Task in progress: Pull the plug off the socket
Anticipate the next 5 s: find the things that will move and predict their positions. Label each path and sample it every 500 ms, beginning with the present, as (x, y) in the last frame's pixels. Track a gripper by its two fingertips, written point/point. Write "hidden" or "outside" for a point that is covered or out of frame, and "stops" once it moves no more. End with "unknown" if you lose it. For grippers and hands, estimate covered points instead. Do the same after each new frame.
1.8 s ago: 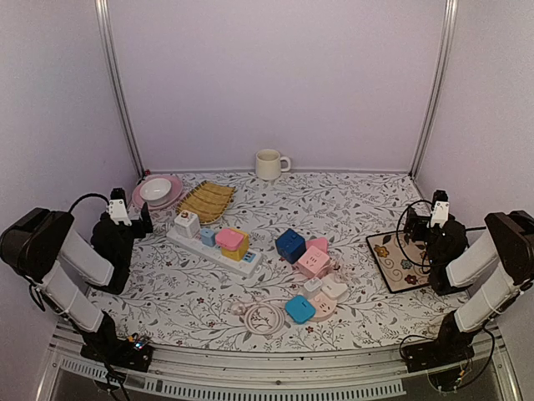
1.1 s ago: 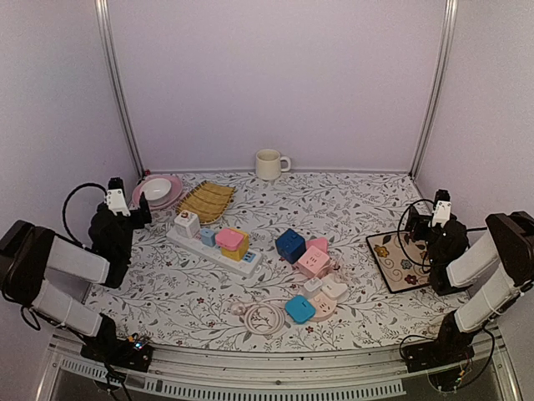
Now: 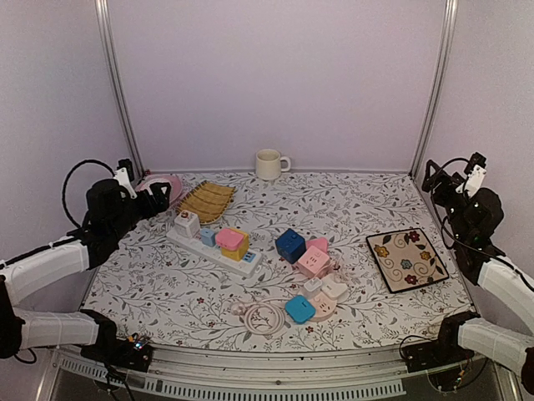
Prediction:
pink triangular power socket: (306, 255) (306, 255) (306, 255) (306, 255) (306, 255) (306, 255) (309, 251) (303, 240) (295, 230) (289, 228) (287, 225)
dark blue cube plug: (290, 246) (290, 246) (290, 246) (290, 246) (290, 246) (290, 246) (294, 238) (296, 219) (294, 204) (290, 200) (289, 196)
light pink cube plug: (314, 262) (314, 262) (314, 262) (314, 262) (314, 262) (314, 262) (316, 255) (310, 240) (305, 228) (300, 227) (299, 224)
robot's left gripper: (144, 194)/(169, 186) (185, 212)/(210, 208) (209, 233)/(234, 233) (218, 230)/(243, 227) (247, 229)/(276, 231) (244, 232)/(273, 235) (235, 226)/(263, 225) (239, 221)/(264, 217) (256, 233)/(278, 224) (270, 208)/(288, 194) (266, 213)/(287, 199)
robot's right gripper: (428, 162)/(452, 174) (357, 186)/(386, 189) (349, 206)/(374, 210) (301, 221)/(331, 213) (296, 265)/(325, 248) (298, 271)/(323, 254) (302, 264)/(321, 252) (299, 241)/(318, 235) (294, 221)/(313, 218) (286, 231)/(305, 226) (288, 225)/(307, 221)

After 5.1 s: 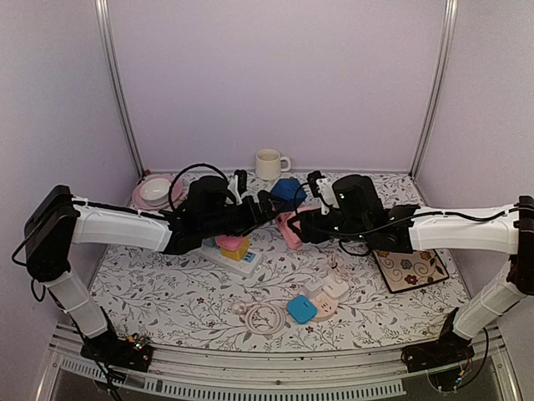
pink triangular power socket: (287, 224) (280, 214) (283, 215) (284, 212) (282, 211) (281, 212) (272, 219) (273, 224) (274, 224) (274, 226) (278, 228)
dark blue cube plug: (289, 194) (285, 186) (289, 188) (292, 185) (291, 184) (291, 186) (281, 196) (282, 201) (283, 202) (284, 203) (289, 207)
light pink cube plug: (300, 223) (297, 216) (299, 219) (302, 216) (300, 214) (309, 209) (331, 198) (355, 206) (368, 213) (378, 216) (378, 216)
robot's left gripper: (267, 218)/(287, 204) (269, 217)/(284, 207) (278, 215)/(284, 211) (279, 211)/(285, 208) (275, 209)/(282, 206) (278, 208)/(285, 205) (259, 219)/(267, 216) (263, 221)/(270, 220) (264, 221)/(271, 220) (264, 222)/(271, 221) (269, 225)/(276, 225)
robot's right gripper: (288, 223)/(307, 219) (285, 217)/(302, 213) (287, 219)/(304, 216) (294, 213)/(309, 213) (291, 212)/(308, 210) (293, 213)/(310, 209) (312, 198)/(325, 197) (347, 198)/(358, 205) (364, 199)/(377, 213) (378, 192)/(396, 205) (330, 194)/(349, 200)

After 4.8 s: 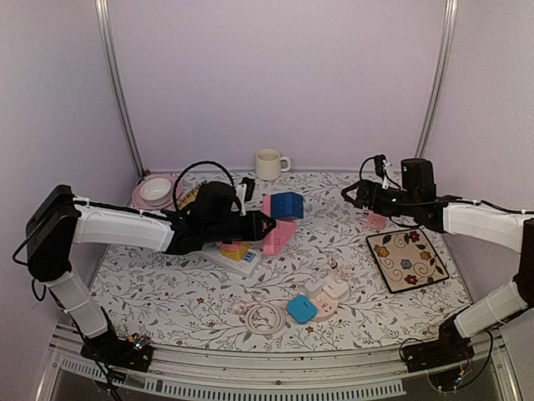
pink triangular power socket: (276, 227) (283, 230) (286, 231) (287, 229) (291, 223) (293, 221) (297, 219) (290, 214) (284, 210) stops
dark blue cube plug: (287, 206) (293, 209) (295, 211) (297, 209) (299, 202) (301, 200) (306, 199) (312, 198) (314, 196) (315, 195) (320, 189)
robot's left gripper: (267, 224)/(274, 224) (274, 226)/(282, 226) (277, 228)/(284, 229) (276, 226)/(294, 228) (283, 229)/(296, 230) (284, 229)/(292, 230) (287, 228)/(296, 229) (289, 226)/(297, 227) (269, 224)/(278, 224) (274, 217)/(283, 217) (275, 223)/(283, 223)
robot's right gripper: (343, 192)/(363, 200) (299, 207)/(320, 212) (292, 210)/(305, 215) (293, 207)/(306, 214) (297, 198)/(309, 204) (298, 200)/(311, 205) (306, 200)/(318, 204) (311, 197)/(324, 202) (305, 197)/(318, 200) (312, 195)/(325, 198) (312, 188)/(326, 190)

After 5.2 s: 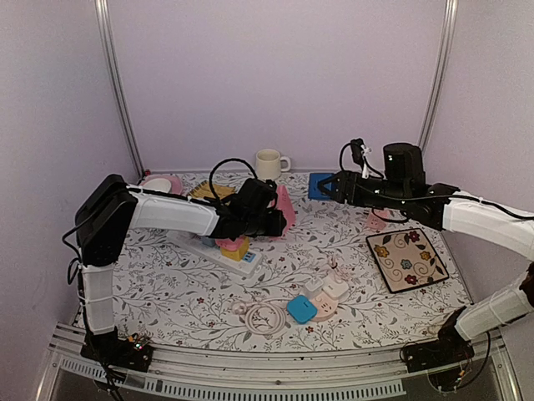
pink triangular power socket: (281, 212) (272, 207) (268, 206) (280, 209) (293, 201) (293, 200) (289, 201) (285, 201) (281, 202) stops
dark blue cube plug: (321, 186) (331, 182) (337, 181) (344, 193) (340, 207) (338, 214) stops
robot's left gripper: (274, 223)/(283, 223) (269, 220)/(278, 219) (260, 215)/(268, 215) (273, 218)/(281, 218) (287, 213)/(294, 213) (288, 209)/(296, 209) (284, 201)/(291, 200) (274, 201)/(294, 197) (260, 190)/(284, 188) (246, 185)/(272, 183) (267, 219)/(292, 222)
robot's right gripper: (320, 185)/(334, 188) (323, 184)/(336, 188) (333, 180)/(346, 185) (341, 190)/(352, 196) (342, 185)/(357, 195) (349, 180)/(368, 189) (338, 196)/(361, 202) (336, 206)/(360, 210) (341, 221)/(366, 224) (332, 257)/(358, 254) (337, 286)/(360, 285)

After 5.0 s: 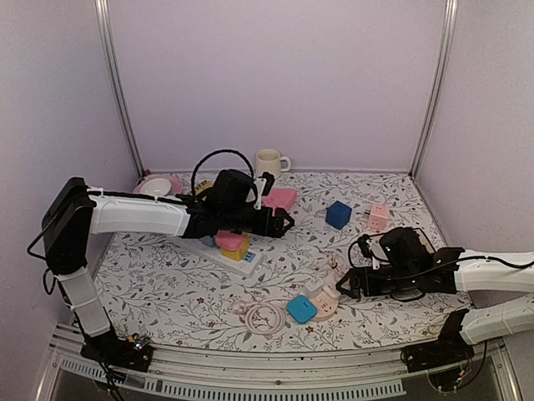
white square plug: (335, 287) (335, 287) (335, 287) (335, 287) (332, 286) (330, 285) (329, 282) (328, 280) (328, 276) (325, 270) (325, 251)
round pink power socket: (320, 305) (320, 305) (320, 305) (320, 305) (319, 305) (317, 304) (317, 302) (317, 300) (316, 296) (315, 292) (308, 284)
cyan square plug: (301, 309) (301, 309) (301, 309) (301, 309) (301, 309) (299, 309) (299, 306) (298, 304) (297, 301) (297, 298) (292, 291)
coiled pale pink power cord: (261, 317) (261, 317) (261, 317) (261, 317) (261, 317) (261, 317) (261, 316) (262, 314) (263, 311) (263, 307) (260, 303)
robot's left gripper: (267, 219)/(292, 222) (264, 230)/(289, 235) (273, 245)/(297, 253) (285, 270)/(302, 280) (305, 277)/(320, 290) (307, 285)/(317, 294) (309, 284)/(315, 290) (309, 282)/(315, 287) (307, 277)/(314, 283) (306, 275)/(312, 280) (298, 266)/(305, 271)
robot's right gripper: (337, 286)/(360, 285) (342, 277)/(361, 280) (335, 254)/(353, 259) (350, 282)/(362, 286) (338, 285)/(348, 291) (334, 286)/(341, 292) (331, 286)/(339, 291) (328, 277)/(332, 280) (329, 275)/(331, 278) (327, 265)/(328, 269) (328, 256)/(327, 259)

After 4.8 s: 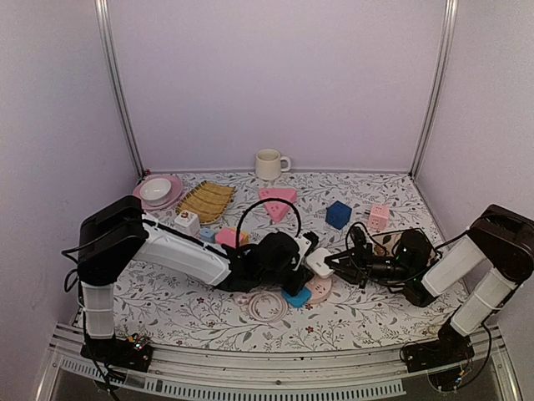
dark blue cube plug: (338, 215) (338, 215) (338, 215) (338, 215) (323, 205) stops
white square plug: (320, 262) (331, 236) (349, 218) hidden hidden hidden hidden hidden hidden hidden hidden
round pink power socket: (313, 287) (303, 279) (300, 280) (299, 280) (299, 280) (299, 280) (301, 278) (304, 275) (310, 267) (314, 261) (318, 264)
cyan square plug: (296, 294) (287, 287) (285, 288) (283, 289) (283, 289) (283, 289) (285, 288) (288, 285) (293, 279) (298, 276) (301, 279)
coiled pale pink power cord: (264, 305) (256, 302) (255, 302) (255, 302) (255, 302) (255, 302) (255, 301) (258, 300) (264, 296) (270, 293) (271, 295)
robot's left gripper: (303, 270)/(310, 275) (291, 264)/(299, 268) (289, 264)/(296, 269) (288, 265)/(295, 269) (287, 265)/(295, 269) (288, 265)/(295, 270) (291, 263)/(298, 267) (293, 260)/(300, 264) (299, 248)/(306, 252) (301, 248)/(309, 252) (294, 244)/(313, 253)
robot's right gripper: (325, 263)/(325, 266) (335, 236)/(337, 238) (349, 217)/(353, 218) (352, 223)/(357, 223) (339, 208)/(343, 208) (346, 231)/(362, 229) (335, 224)/(357, 223) (326, 241)/(347, 245) (314, 257)/(327, 264) (315, 256)/(318, 260) (318, 260)/(322, 264)

